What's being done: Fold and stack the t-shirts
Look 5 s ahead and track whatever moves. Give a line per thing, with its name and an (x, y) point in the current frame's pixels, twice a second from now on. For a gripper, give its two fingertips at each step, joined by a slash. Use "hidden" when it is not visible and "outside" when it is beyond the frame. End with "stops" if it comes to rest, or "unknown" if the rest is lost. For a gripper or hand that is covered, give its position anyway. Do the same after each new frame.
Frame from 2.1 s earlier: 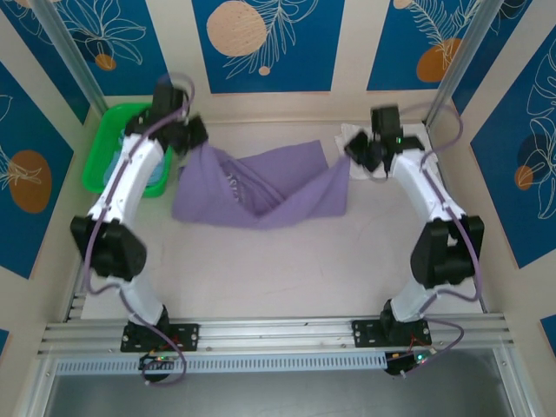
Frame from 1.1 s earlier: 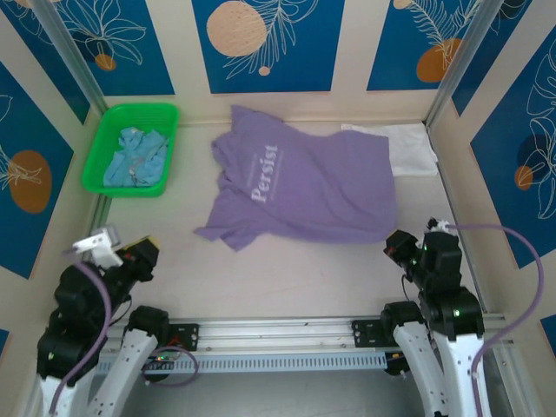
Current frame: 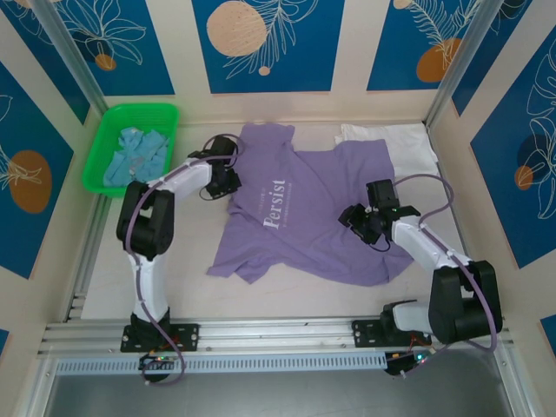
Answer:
purple t-shirt: (308, 207) (305, 205) (300, 203) (287, 202) (281, 204) stops
robot's left gripper: (227, 191)/(230, 190) (223, 175)/(229, 172) (220, 162)/(226, 159) (204, 162)/(211, 158) (202, 160)/(212, 154) (189, 154)/(211, 141) (192, 258)/(209, 251) (183, 298)/(198, 291) (186, 300)/(197, 295) (183, 296)/(194, 291) (188, 292)/(188, 292)
robot's right gripper: (343, 221)/(355, 231) (298, 226)/(311, 232) (229, 237)/(240, 239) (201, 266)/(212, 267) (186, 263)/(202, 264) (327, 231)/(341, 240) (357, 245)/(370, 254) (353, 244)/(366, 251) (348, 246)/(359, 251) (352, 247)/(358, 250) (358, 246)/(358, 246)

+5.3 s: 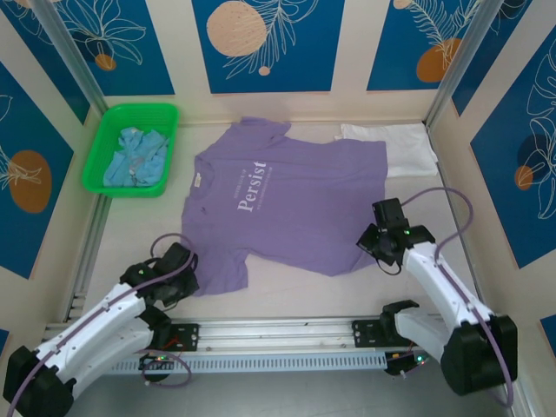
purple t-shirt: (281, 204) (281, 204) (285, 198) (290, 190) (292, 185) (291, 184) (291, 183) (291, 183) (290, 186) (281, 199) (272, 215)
robot's left gripper: (188, 287)/(188, 287) (187, 277)/(187, 277) (207, 230)/(207, 230) (223, 171)/(223, 171) (208, 162)/(208, 162) (202, 155)/(206, 153) (183, 182)/(199, 172) (187, 216)/(203, 206) (194, 210)/(194, 210) (182, 239)/(182, 239) (172, 269)/(172, 269)
robot's right gripper: (369, 245)/(370, 246) (382, 260)/(382, 260) (390, 261)/(391, 262) (400, 235)/(400, 236) (393, 218)/(394, 219) (389, 211)/(389, 211) (377, 199)/(386, 214) (337, 226)/(349, 235) (340, 227)/(354, 238) (342, 243)/(357, 254) (341, 258)/(357, 269)

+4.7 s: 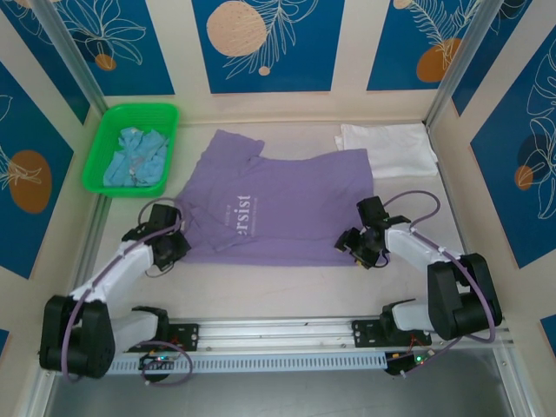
purple t-shirt: (275, 207) (271, 220) stops
robot's left gripper: (178, 253)/(178, 253) (166, 281)/(172, 275) (178, 241)/(179, 241) (184, 266)/(185, 266) (180, 271)/(181, 270) (179, 271)/(180, 270) (176, 272)/(178, 271) (176, 272)/(177, 271) (175, 272)/(176, 271) (174, 273)/(175, 272) (168, 273)/(171, 270)
robot's right gripper: (341, 249)/(357, 260) (342, 263)/(359, 274) (298, 245)/(307, 245) (216, 266)/(226, 259) (209, 270)/(220, 262) (213, 269)/(218, 264) (218, 262)/(219, 262) (224, 239)/(225, 239) (235, 222)/(236, 222) (246, 218)/(255, 219) (262, 216)/(274, 218)

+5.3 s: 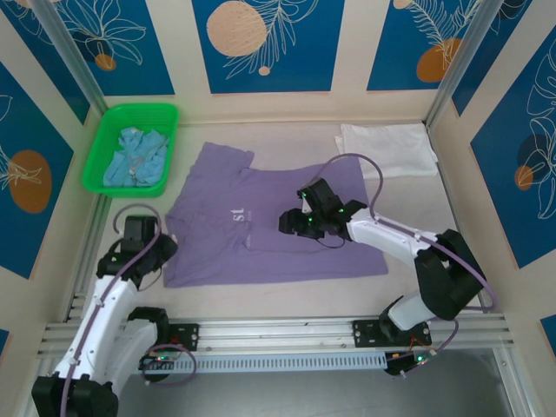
purple t-shirt: (270, 222) (270, 222) (269, 224) (268, 229) (268, 234) stops
robot's left gripper: (164, 252)/(169, 246) (214, 252)/(220, 250) (199, 274)/(205, 273) (187, 286)/(194, 284) (191, 208)/(208, 201) (211, 133)/(224, 129) (199, 145)/(211, 142) (201, 155)/(212, 152) (202, 154)/(207, 153) (208, 150)/(209, 150) (211, 149)/(211, 149)
robot's right gripper: (282, 226)/(296, 229) (292, 261)/(304, 263) (295, 272)/(307, 274) (284, 291)/(299, 293) (309, 236)/(326, 242) (364, 184)/(377, 196) (366, 183)/(379, 193) (367, 177)/(379, 188) (373, 182)/(384, 192) (363, 175)/(372, 183) (362, 178)/(369, 184)

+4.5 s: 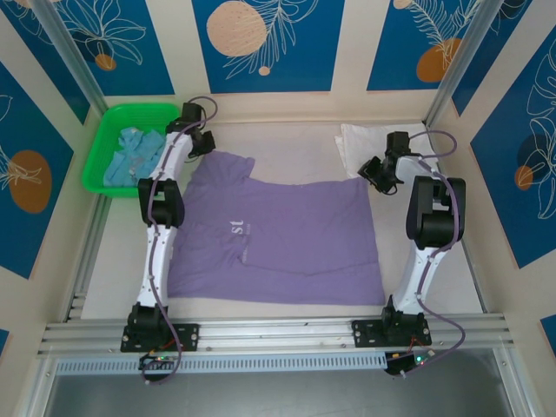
folded white t-shirt: (387, 151) (387, 151) (387, 151) (387, 151) (385, 153) (380, 156) (377, 160) (378, 160) (381, 160) stops
robot's right gripper: (363, 175)/(372, 183) (362, 178)/(369, 184) (363, 178)/(367, 180) (364, 177)/(366, 179) (363, 177)/(363, 177) (365, 177)/(366, 178) (359, 183)/(365, 188) (373, 154)/(381, 162) (365, 151)/(372, 157) (380, 145)/(384, 153) (375, 148)/(378, 152)

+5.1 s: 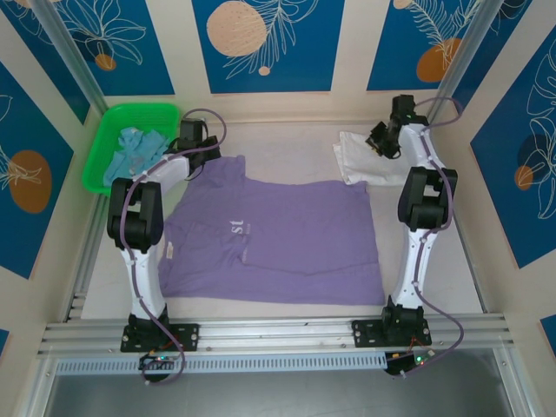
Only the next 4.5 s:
robot's right gripper: (369, 145)/(373, 149) (352, 166)/(356, 169) (354, 149)/(359, 154) (357, 135)/(370, 145) (361, 168)/(366, 171) (362, 172)/(370, 176) (361, 175)/(369, 179) (361, 176)/(368, 179) (362, 178)/(363, 178) (364, 181)/(364, 181)

